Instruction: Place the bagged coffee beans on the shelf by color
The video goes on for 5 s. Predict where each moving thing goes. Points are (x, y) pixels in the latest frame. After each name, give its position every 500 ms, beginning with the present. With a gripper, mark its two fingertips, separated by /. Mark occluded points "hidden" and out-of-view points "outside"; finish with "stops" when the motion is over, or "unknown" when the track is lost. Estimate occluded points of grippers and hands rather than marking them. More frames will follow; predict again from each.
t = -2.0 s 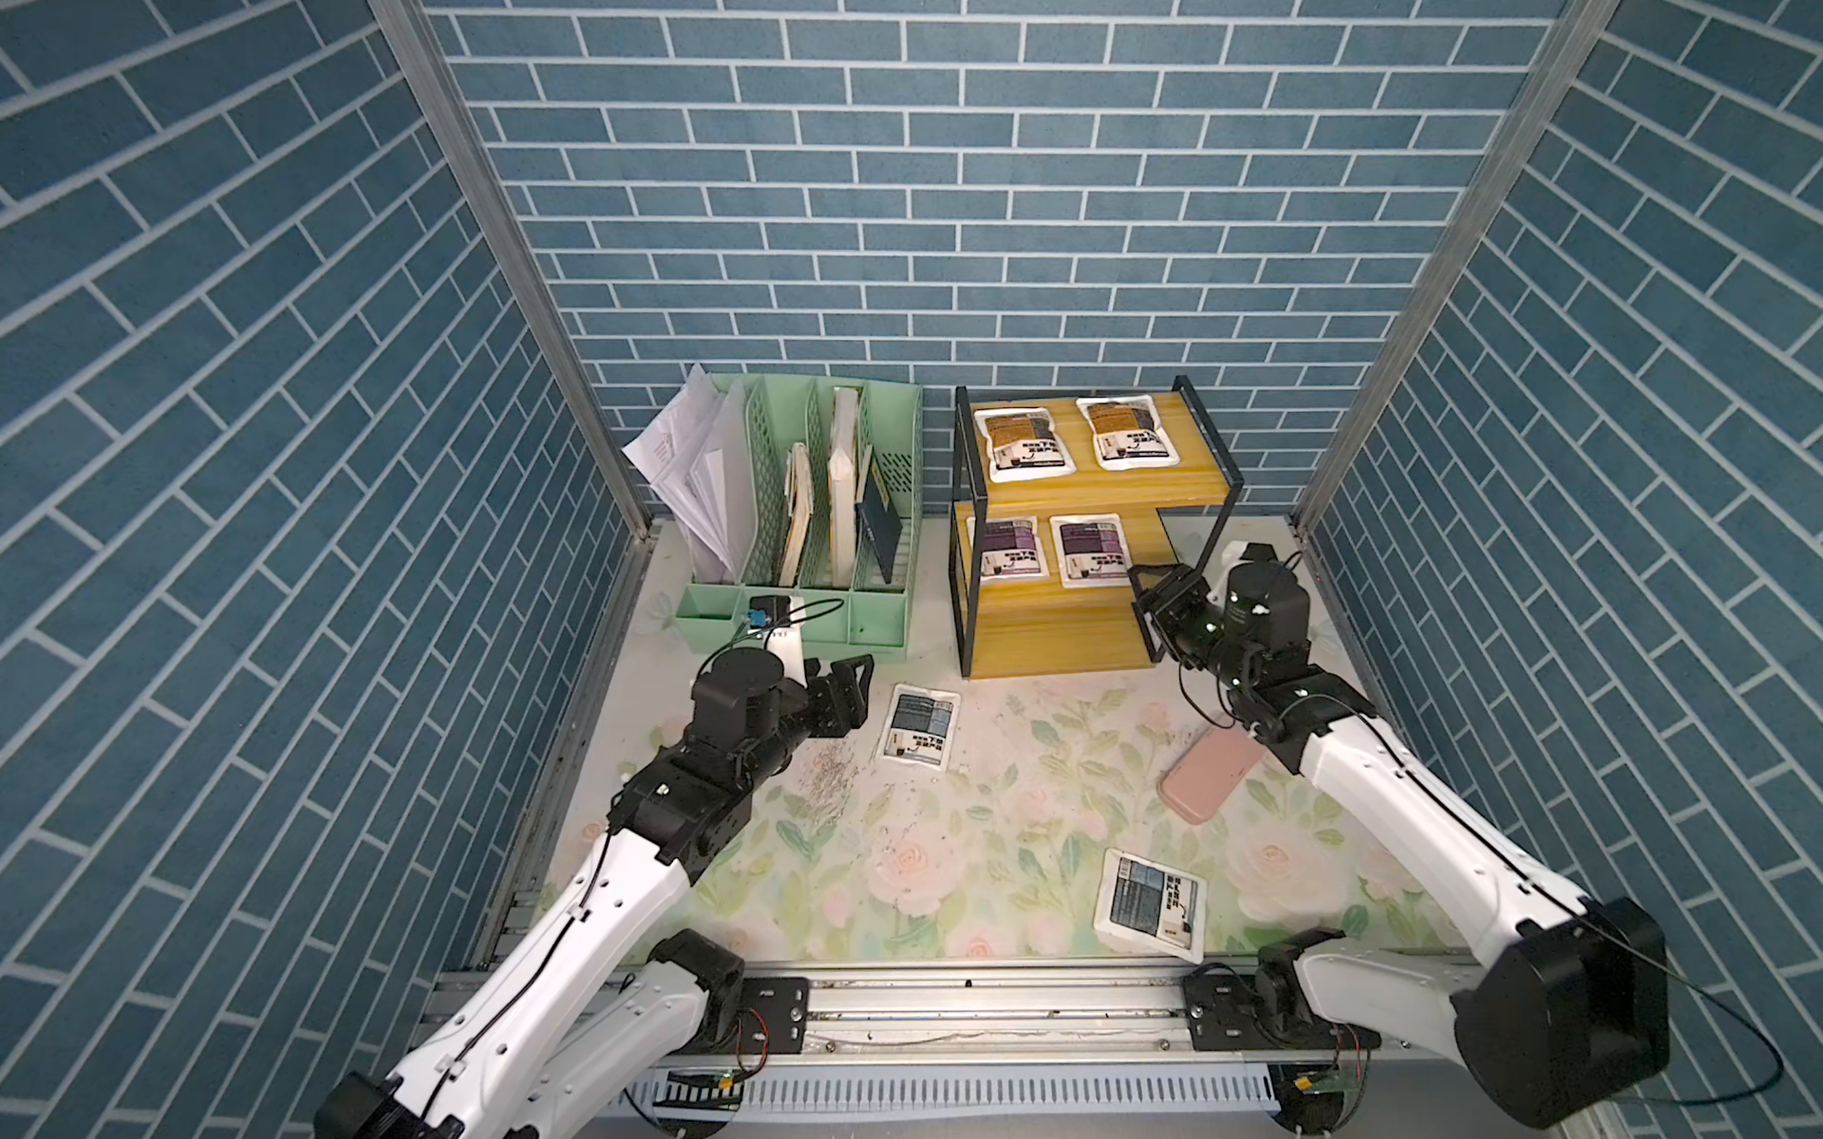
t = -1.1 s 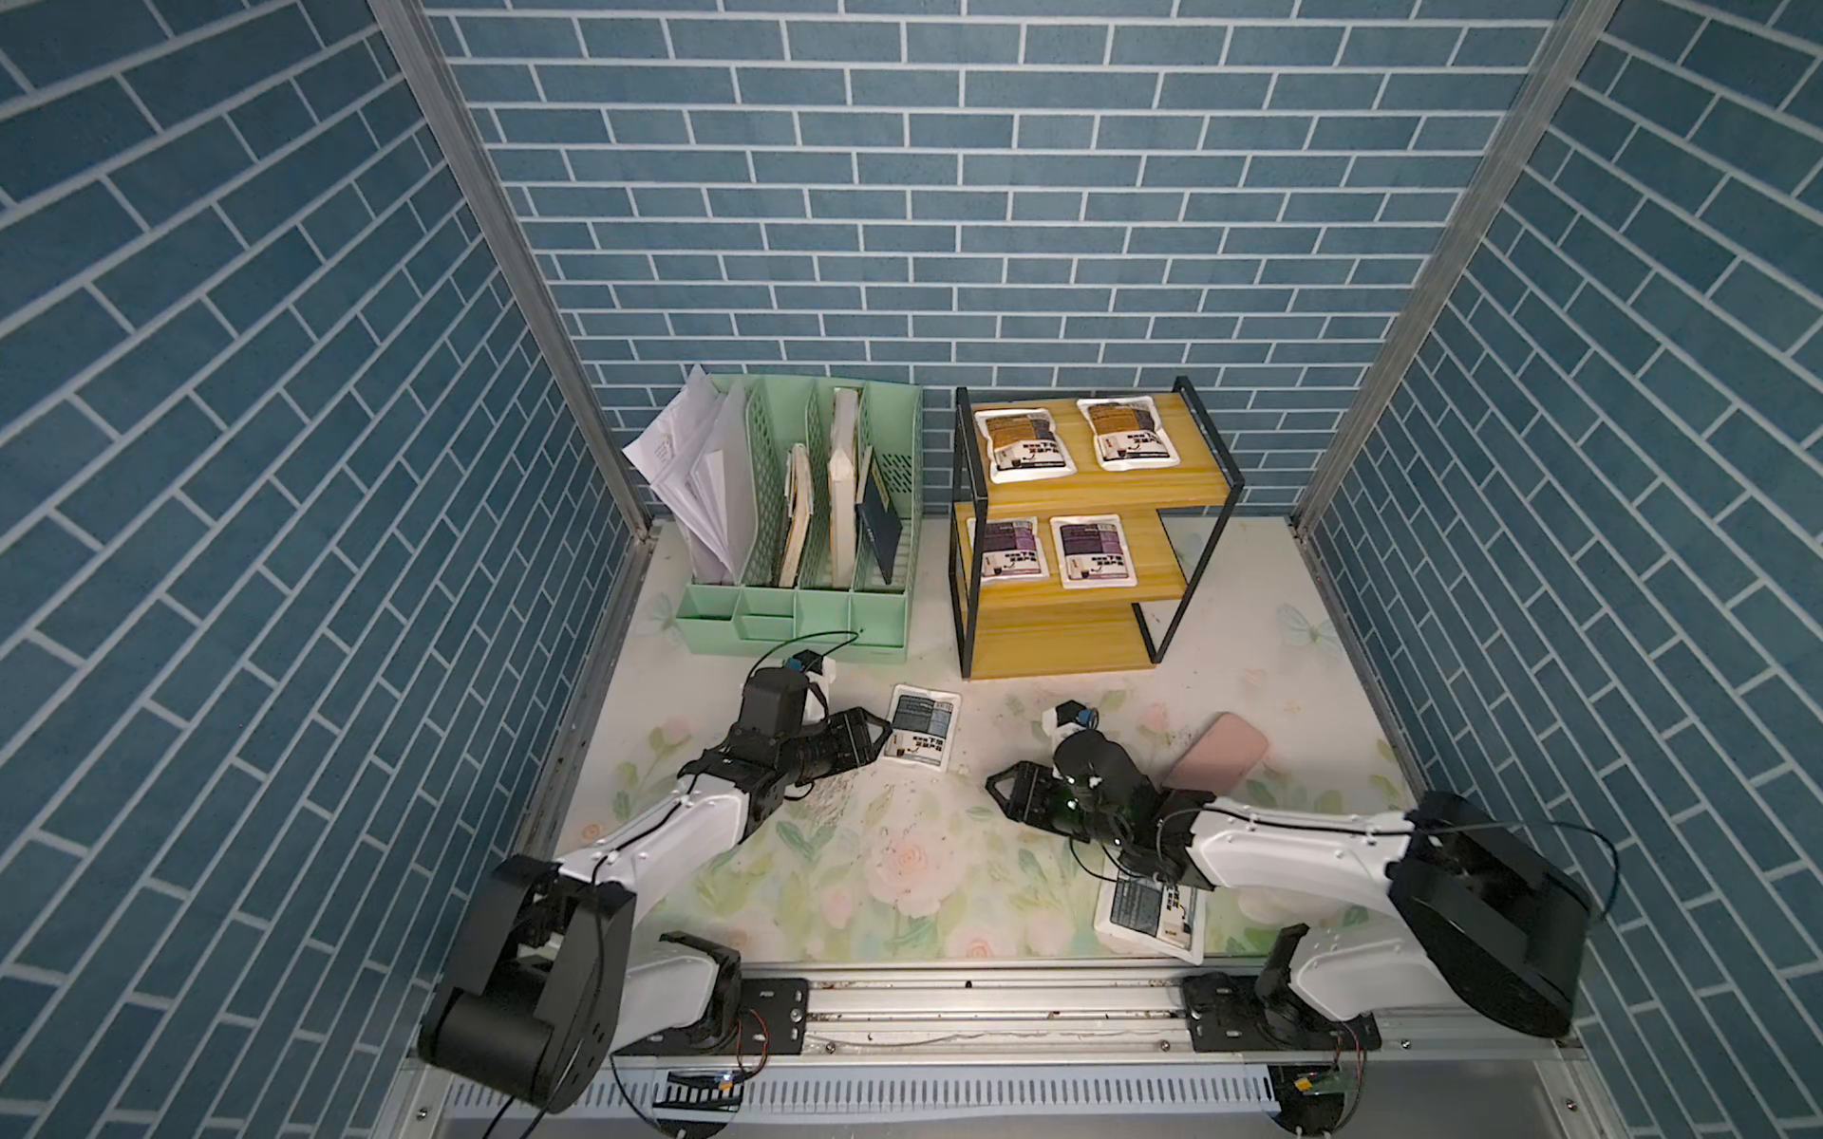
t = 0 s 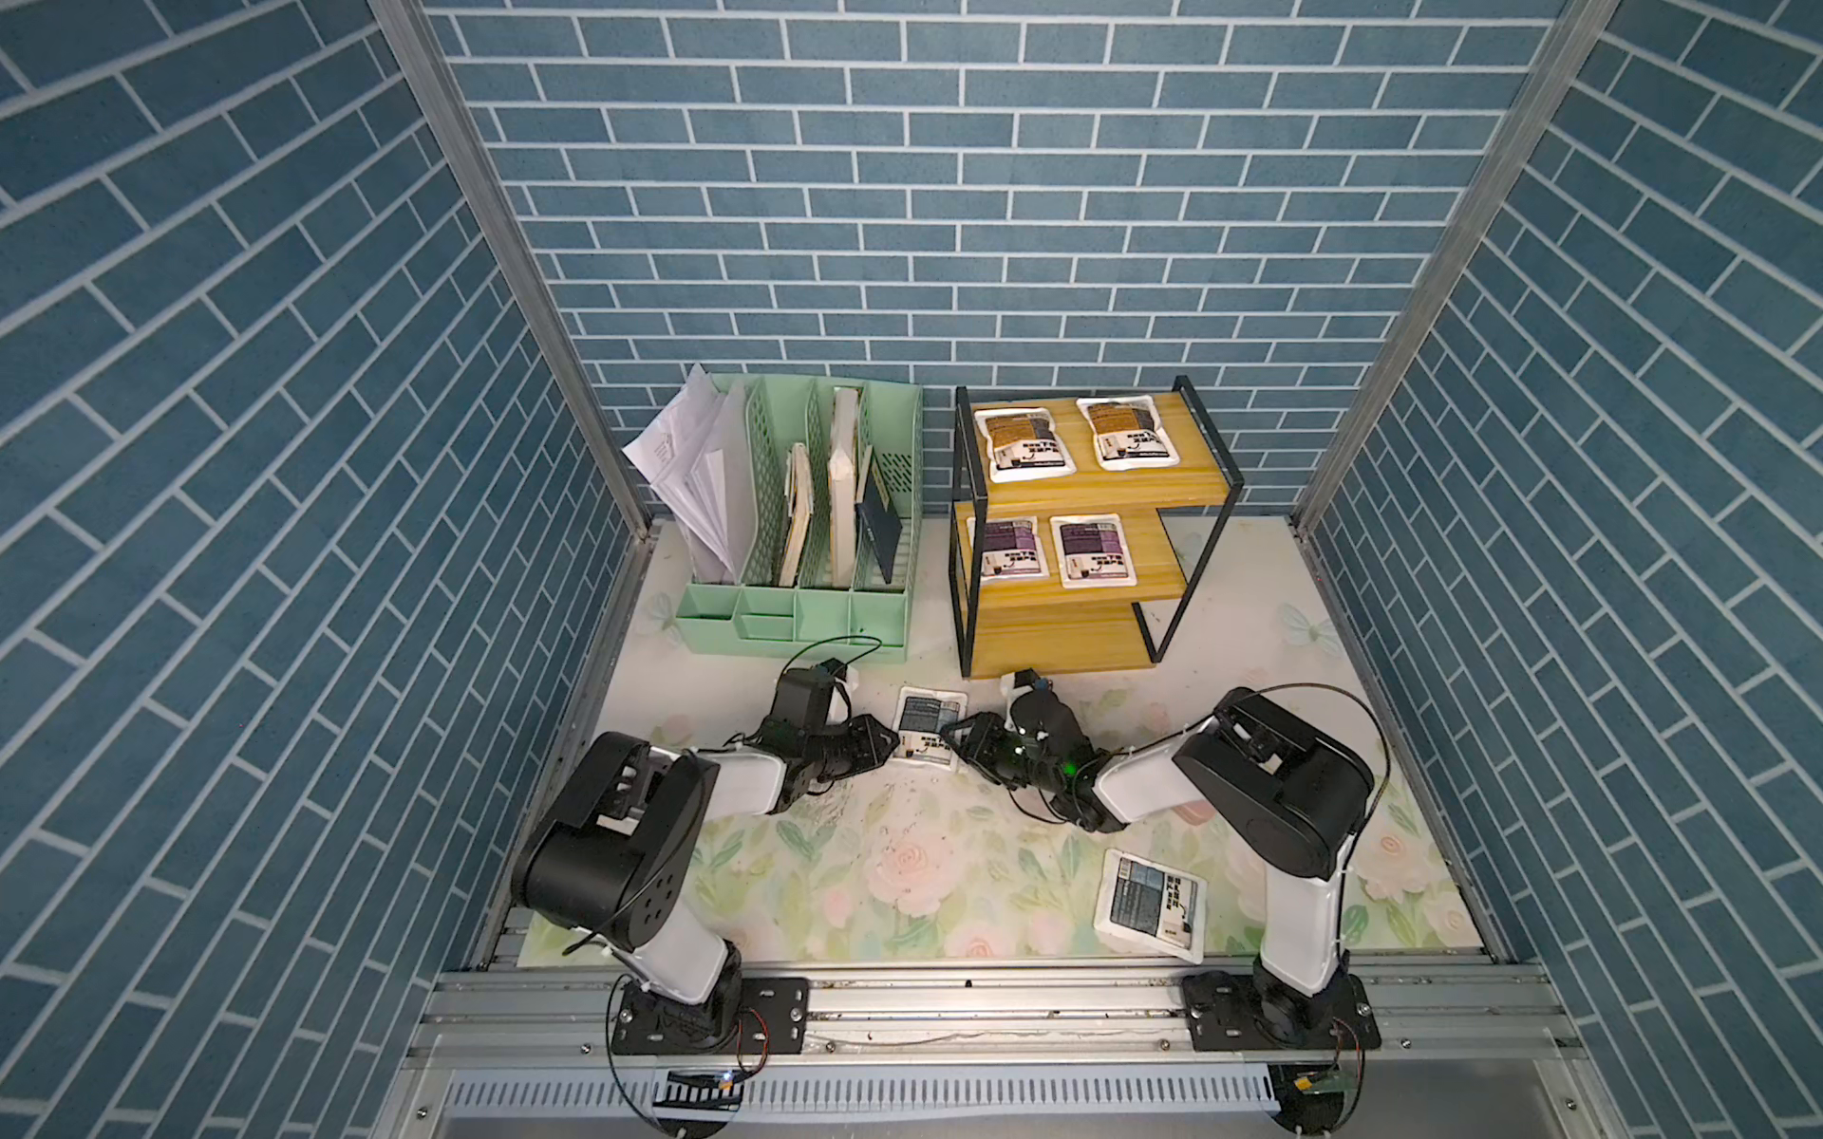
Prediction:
grey and white coffee bag: (929, 726) (937, 729) (986, 716) (1027, 690) (1027, 657) (1017, 637) (1008, 623) stops
robot's left gripper: (887, 743)/(898, 740) (895, 751)/(904, 748) (893, 755)/(908, 751) (902, 733)/(918, 730) (928, 728)/(945, 732) (925, 719)/(944, 731) stops
robot's right gripper: (942, 731)/(955, 742) (952, 739)/(955, 743) (999, 726)/(1001, 728) (1048, 705)/(1048, 706) (1046, 663)/(1047, 665) (1036, 637)/(1036, 639) (1024, 617)/(1025, 620) (1016, 608)/(1018, 612) (1026, 608)/(1033, 620) (1062, 632)/(1071, 645) (1040, 652)/(1046, 661)

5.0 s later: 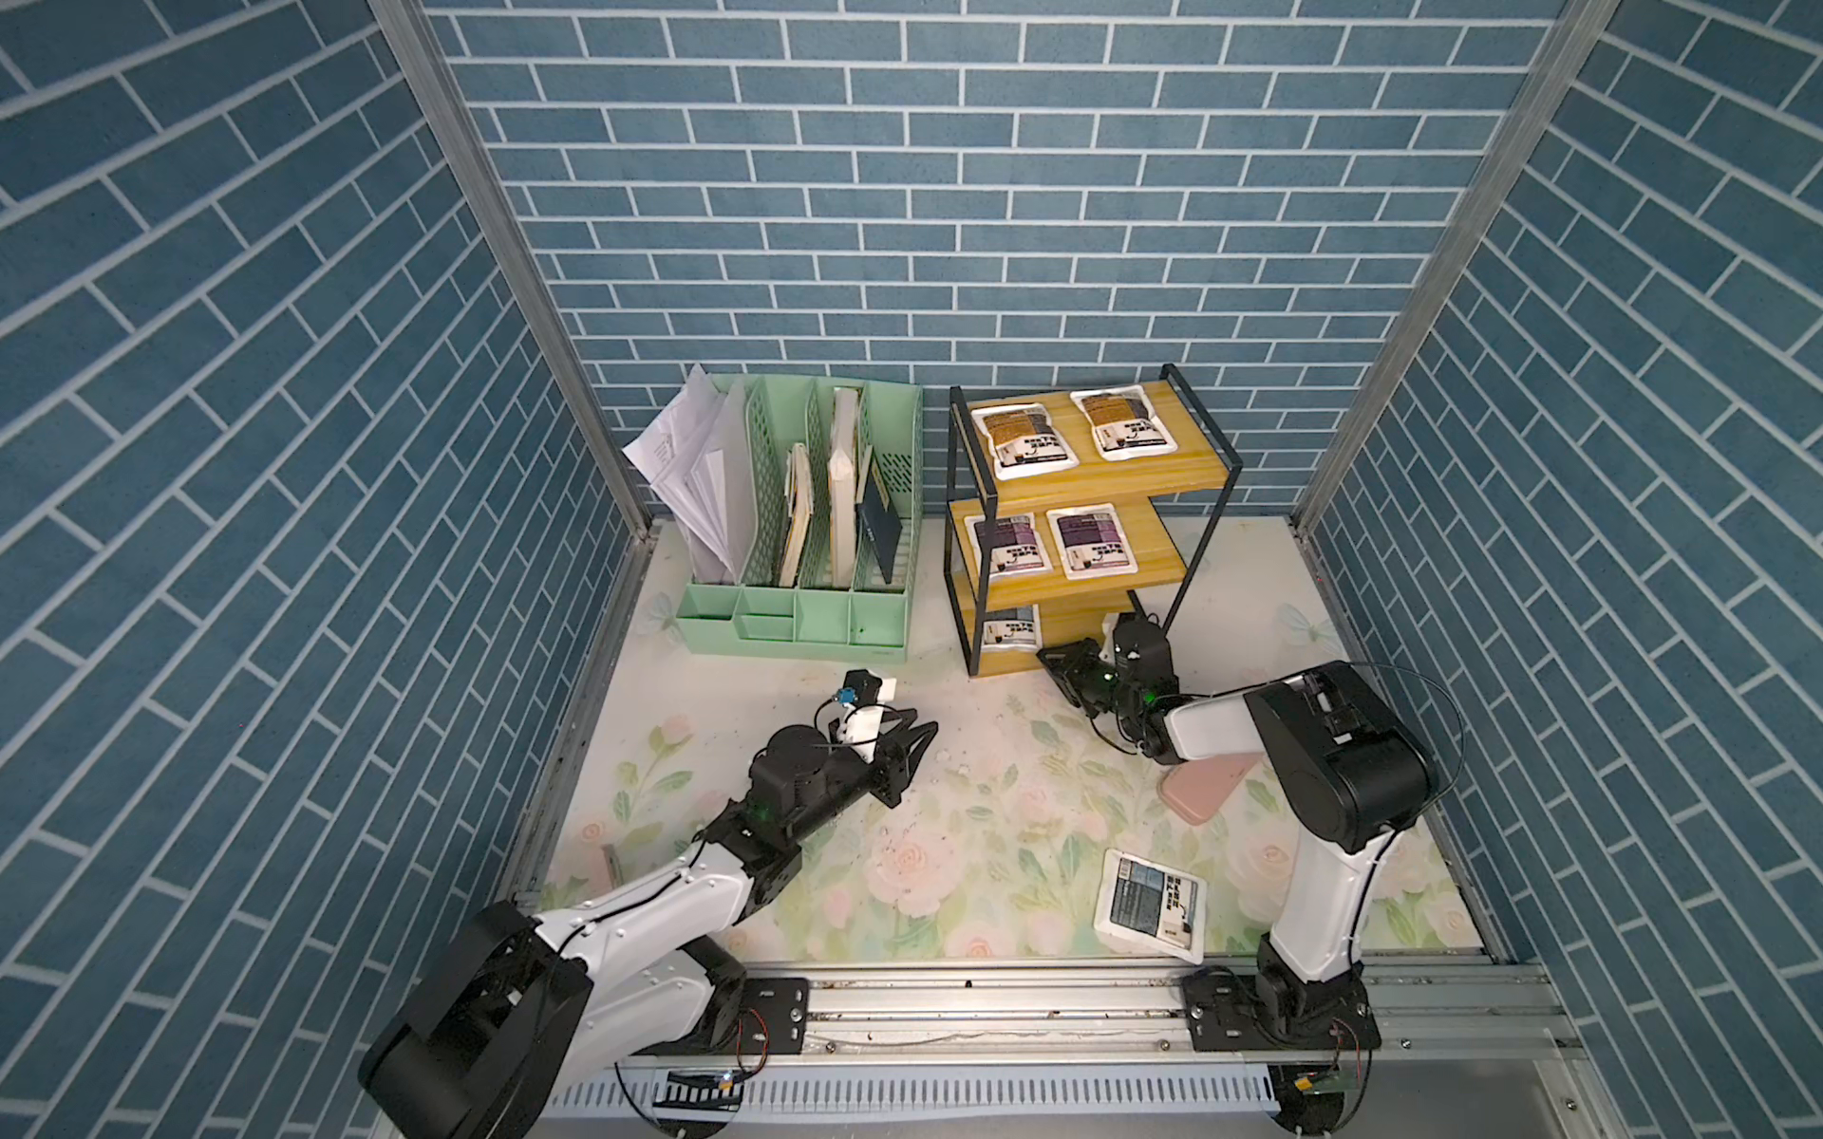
robot's left gripper: (917, 714)/(937, 727) (917, 717)/(936, 730) (917, 718)/(937, 731) (918, 720)/(937, 733) (918, 707)/(939, 721) (917, 700)/(940, 713) (916, 702)/(938, 714) (915, 702)/(937, 714) (940, 723)/(962, 737) (1094, 834)/(1112, 865) (1121, 889)/(1140, 948)
robot's right gripper: (1040, 652)/(1046, 661) (1033, 638)/(1040, 651) (1030, 638)/(1036, 648) (1029, 630)/(1034, 640) (1209, 654)/(1220, 670) (1230, 572)/(1237, 589) (1162, 592)/(1167, 602) (1136, 642)/(1140, 651) (1226, 657)/(1252, 684) (1190, 818)/(1238, 862) (1176, 850)/(1240, 904)

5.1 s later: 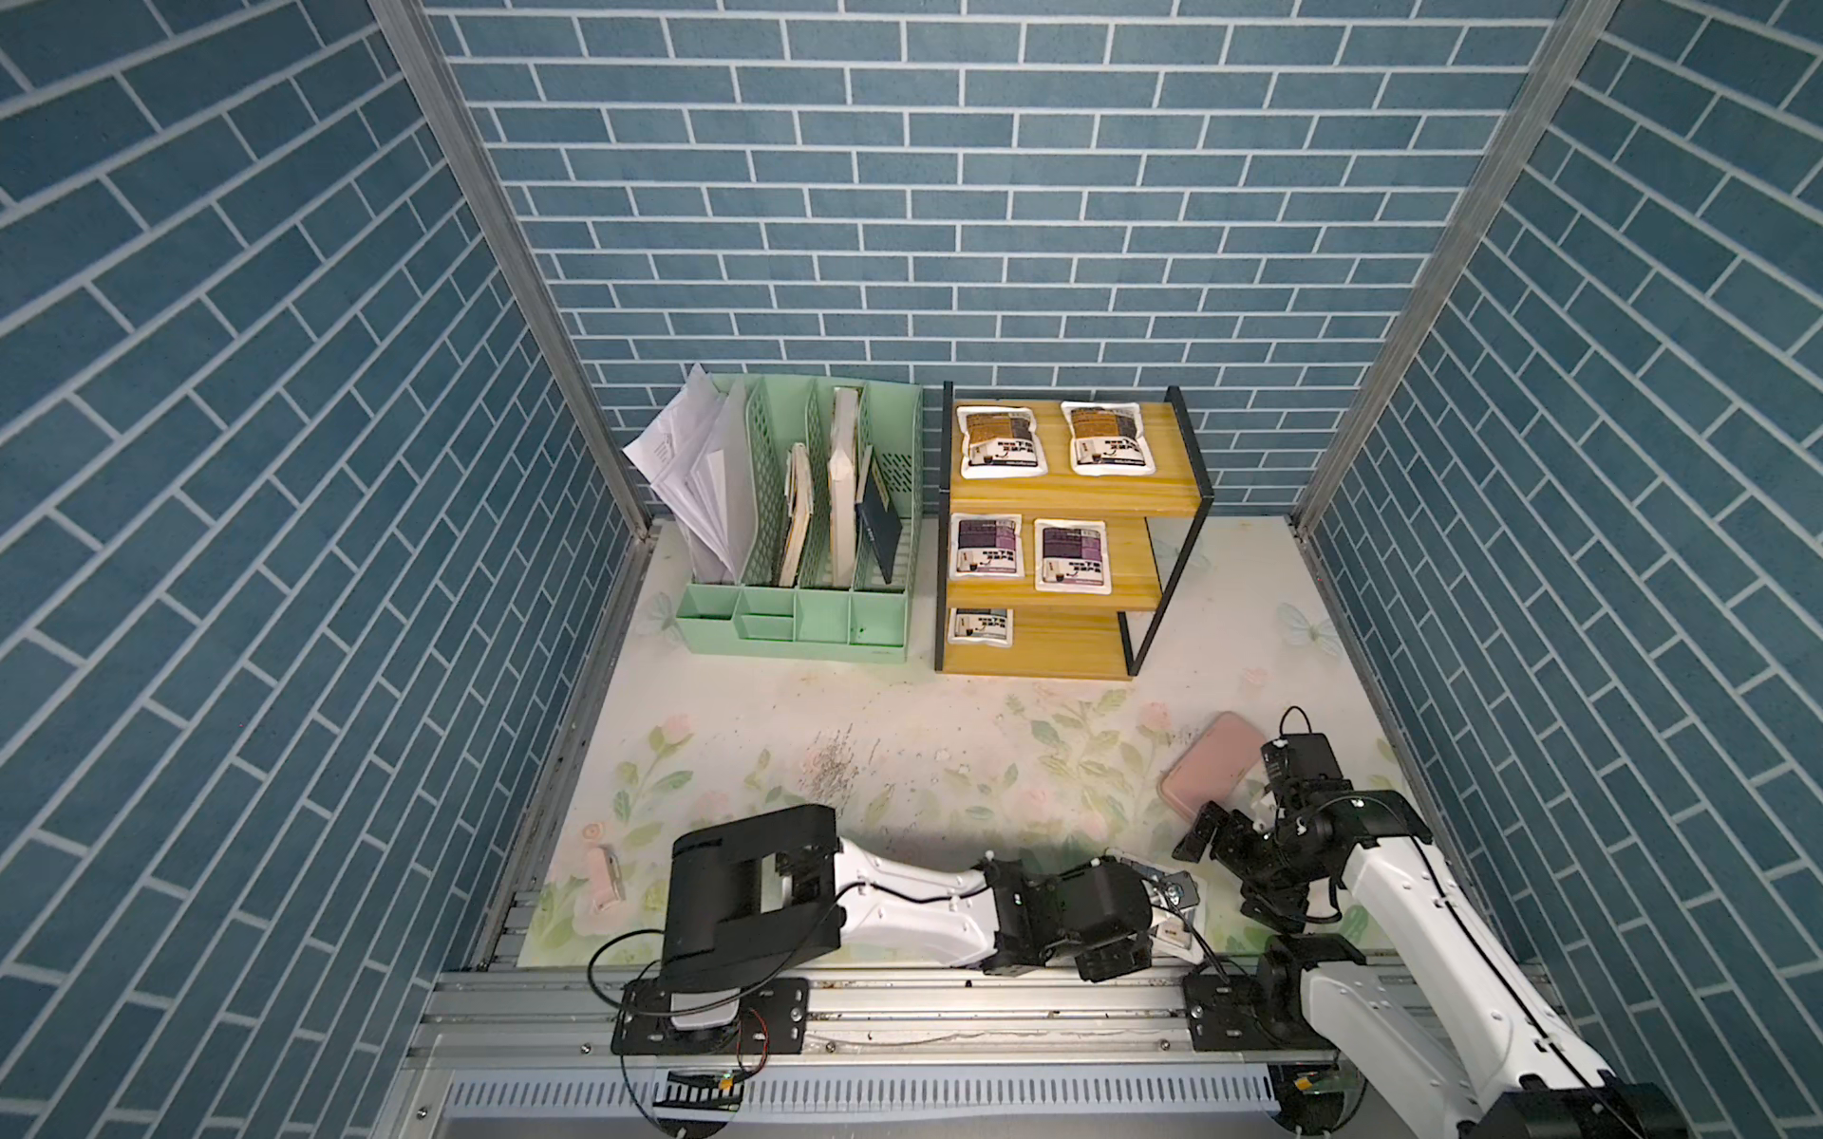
grey and white coffee bag: (1154, 908) (1164, 902) (1141, 894) (1062, 868) (1037, 858) (1027, 856) (1037, 868) (1032, 866) (1025, 864) (1012, 858) (1000, 851)
robot's left gripper: (1126, 883)/(1146, 941) (1074, 823)/(1099, 870) (1023, 798)/(1055, 835) (962, 801)/(1003, 826) (903, 799)/(938, 804) (962, 864)/(1000, 894) (942, 825)/(982, 852) (940, 842)/(970, 847) (960, 880)/(975, 871) (969, 872)/(985, 862) (976, 868)/(987, 861)
robot's right gripper: (1176, 856)/(1241, 909) (1157, 846)/(1211, 898) (1130, 861)/(1177, 902) (1045, 804)/(1078, 852) (972, 695)/(1020, 715) (1000, 786)/(1045, 770) (1022, 841)/(1062, 835) (1059, 860)/(1085, 867) (1055, 866)/(1063, 869) (1052, 865)/(1053, 866) (1039, 859)/(1040, 859)

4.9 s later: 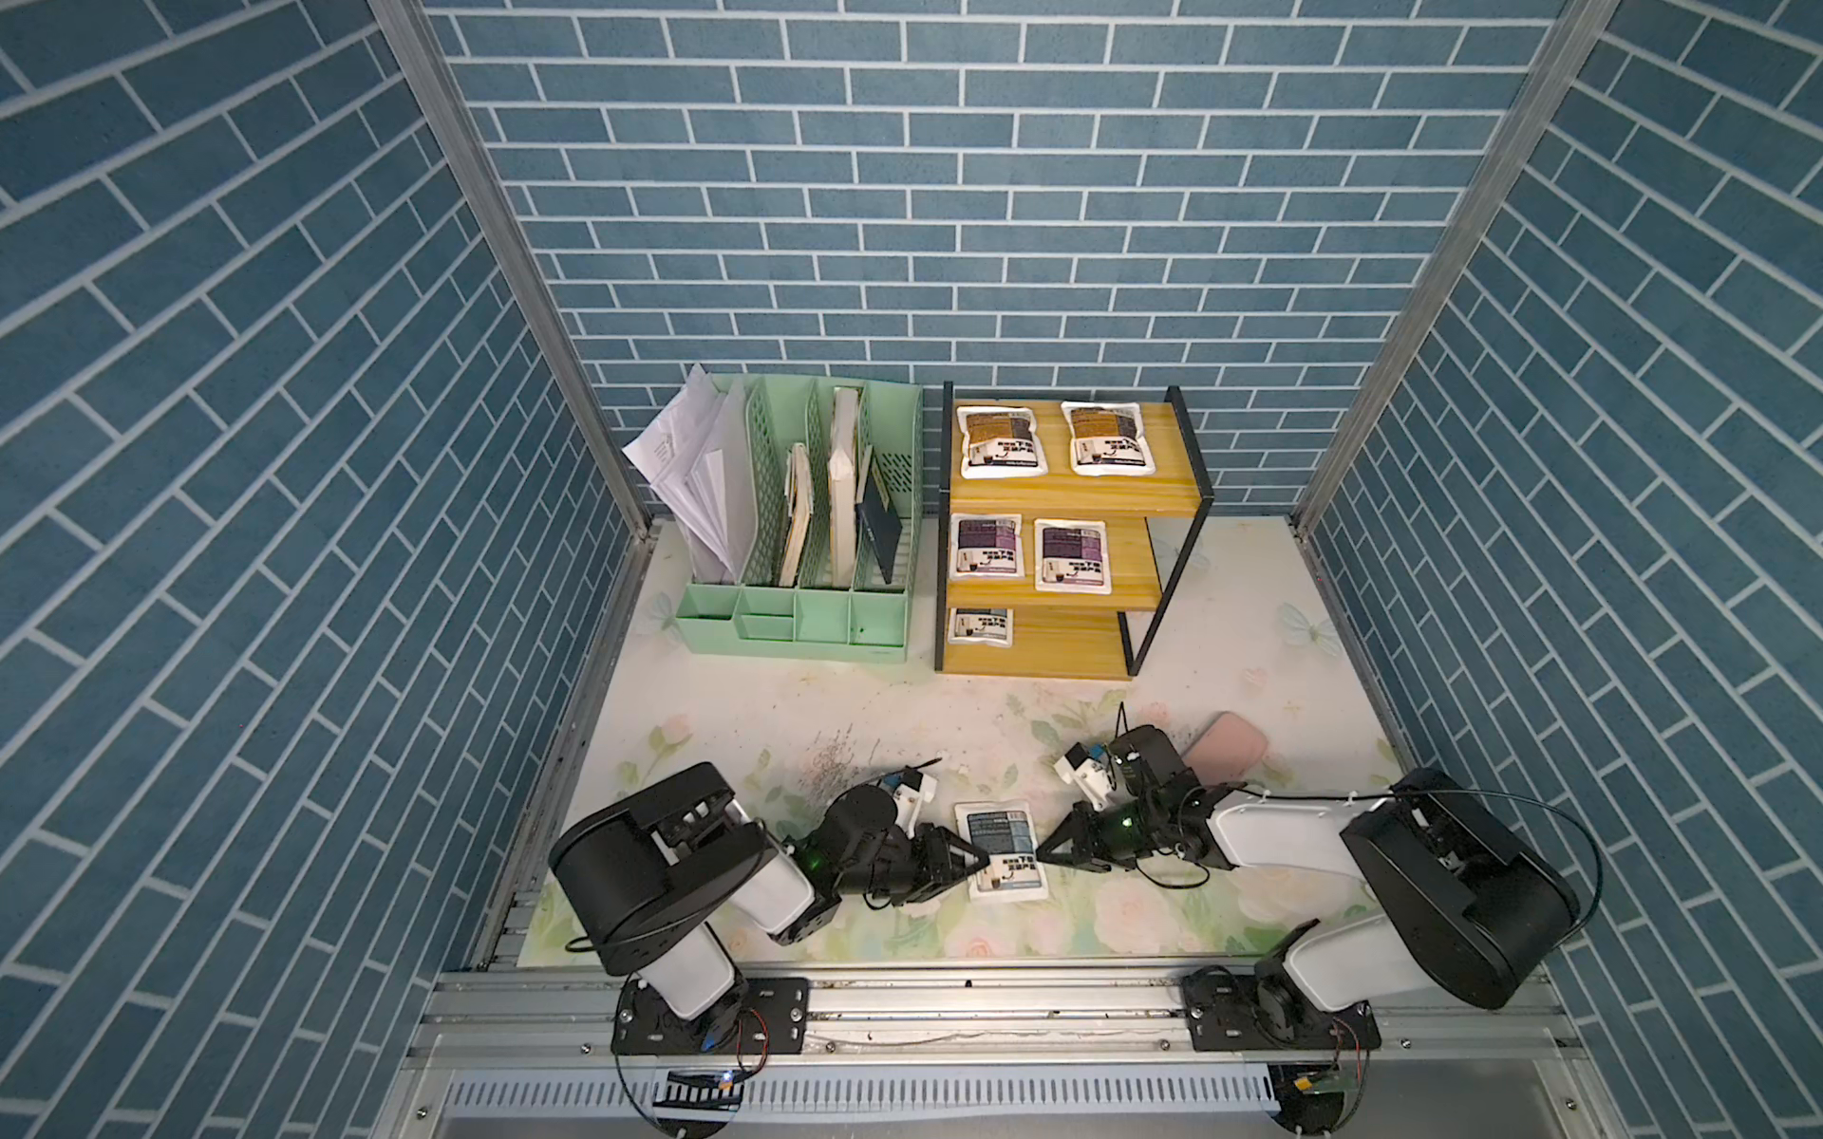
grey and white coffee bag: (1000, 851) (1001, 845) (1005, 831) (1033, 718) (1042, 693) (1040, 692) (1040, 692) (1042, 689) (1044, 685) (1051, 688) (1087, 665)
robot's left gripper: (975, 868)/(987, 861) (981, 861)/(986, 857) (987, 850)/(988, 850) (1014, 726)/(1014, 726) (1026, 704)/(1026, 703) (1026, 702)/(1026, 702) (1026, 702)/(1027, 701) (1026, 701)/(1027, 700) (1026, 700)/(1026, 698) (1026, 704)/(1026, 695) (972, 705)/(978, 695)
robot's right gripper: (1039, 859)/(1040, 859) (1038, 858)/(1039, 859) (1044, 849)/(1045, 849) (1103, 769)/(1110, 784) (1083, 727)/(1084, 757) (1066, 704)/(1062, 732) (1056, 700)/(1054, 739) (1052, 713)/(1051, 721) (1056, 714)/(1055, 719) (1059, 715)/(1059, 716) (1096, 676)/(1096, 677)

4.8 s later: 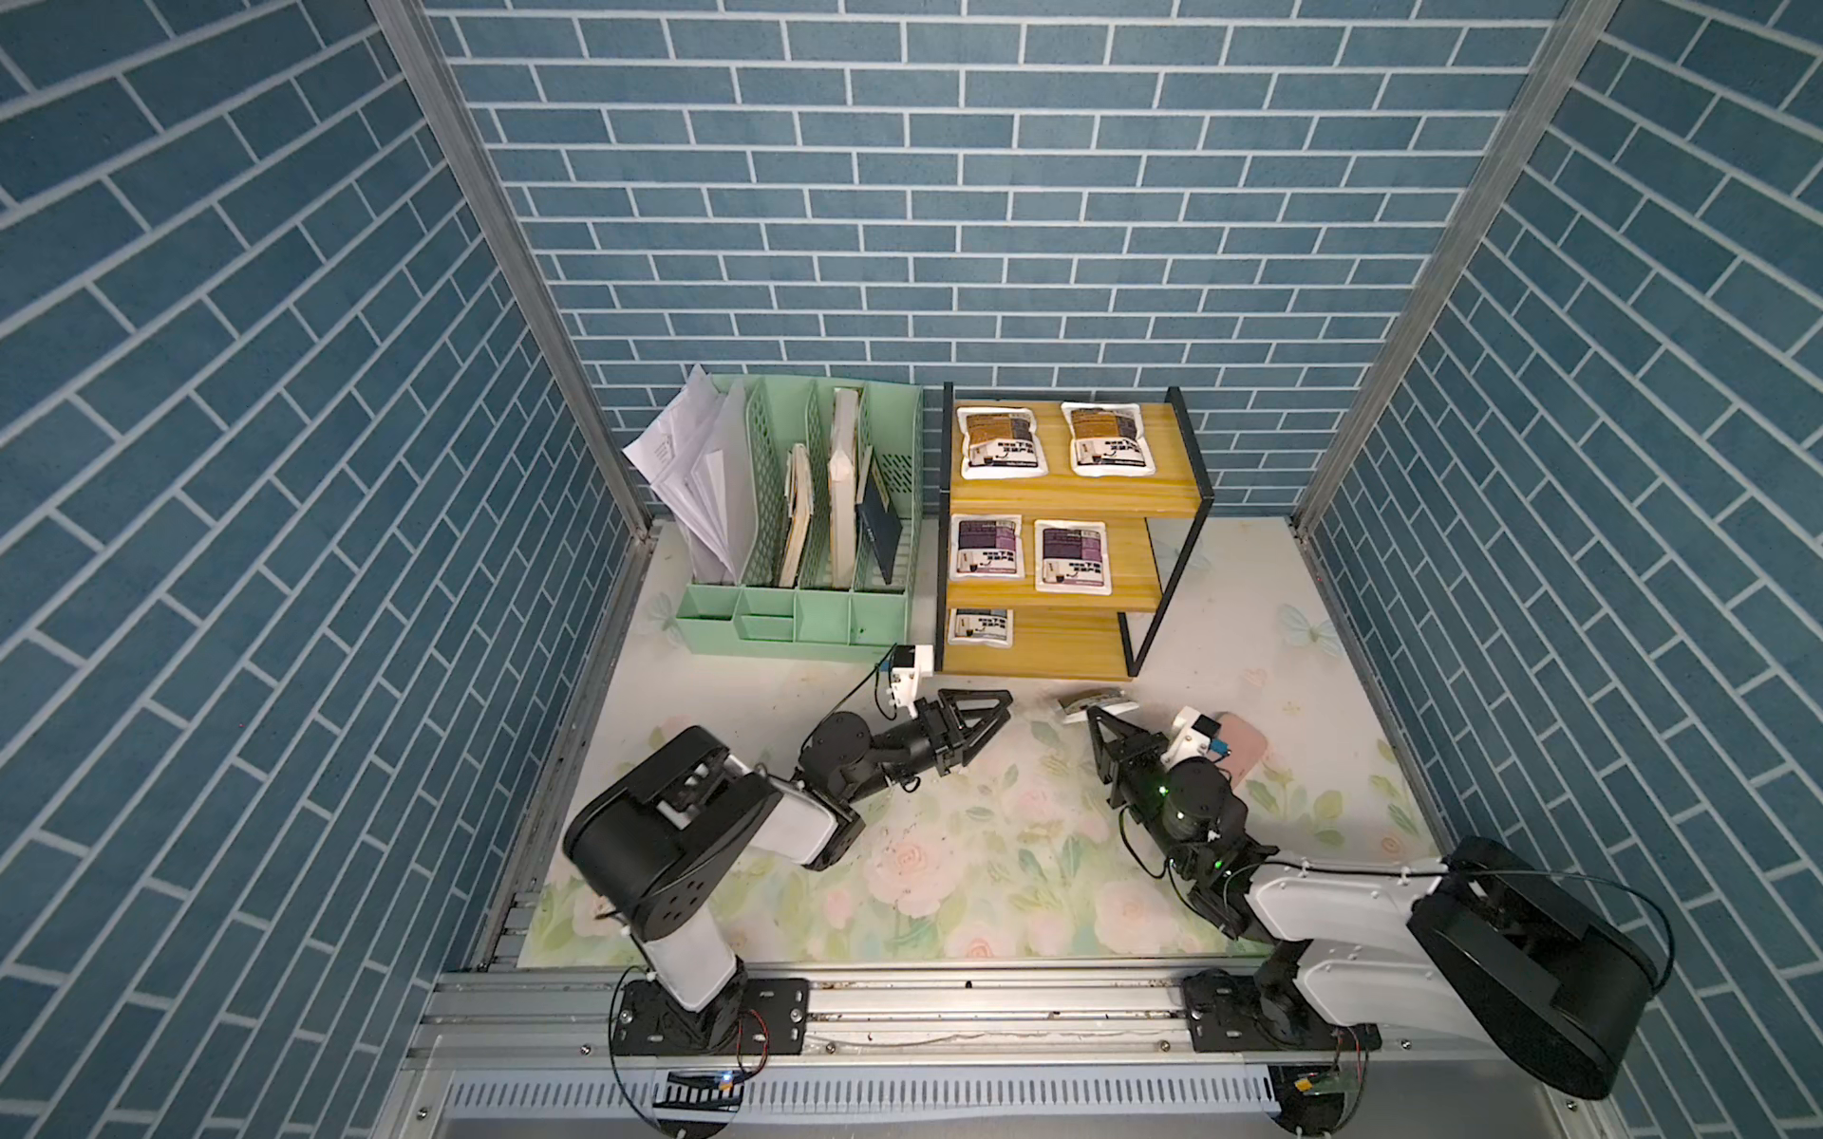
grey and white coffee bag: (1094, 700) (1080, 624) (1077, 641) (1067, 639) (1061, 630) (1064, 622) stops
robot's left gripper: (1006, 711)/(1008, 696) (923, 689)/(935, 682) (887, 703)/(904, 696) (883, 706)/(901, 699) stops
robot's right gripper: (1093, 709)/(1093, 711) (1074, 629)/(1074, 629) (1070, 652)/(1070, 652) (1056, 648)/(1056, 649) (1055, 650)/(1055, 651) (1061, 640)/(1061, 640) (1062, 631)/(1062, 632) (1064, 617)/(1064, 618) (1065, 619)/(1066, 626) (1069, 616)/(1073, 638) (1114, 657)/(1123, 687)

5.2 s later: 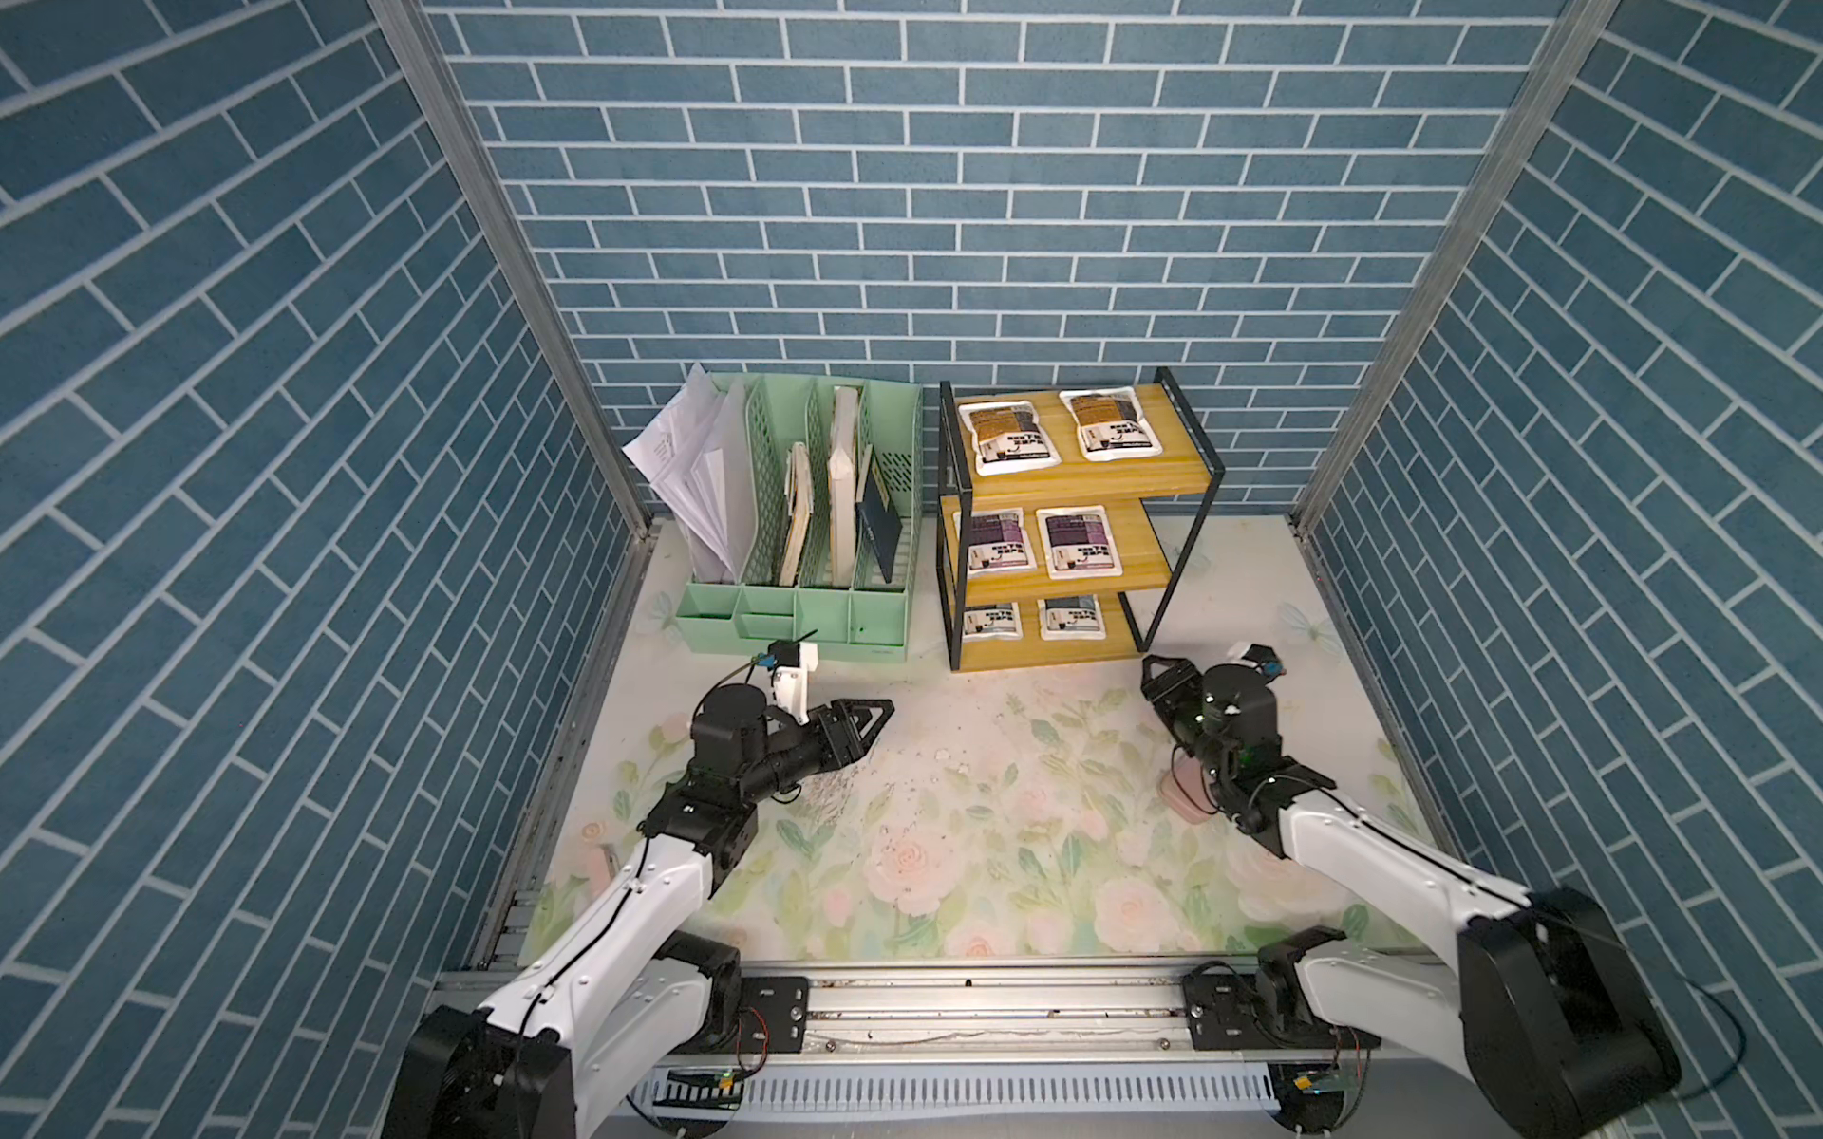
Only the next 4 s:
robot's left gripper: (870, 713)/(891, 707) (846, 684)/(876, 678) (830, 687)/(864, 679) (774, 699)/(836, 681) (694, 666)/(773, 647) (674, 684)/(750, 670) (680, 687)/(755, 675) (695, 663)/(768, 653) unknown
robot's right gripper: (1149, 660)/(1167, 687) (1191, 624)/(1207, 645) (1145, 623)/(1158, 639) (1187, 642)/(1235, 682) (1229, 684)/(1302, 700) (1200, 673)/(1273, 672) stops

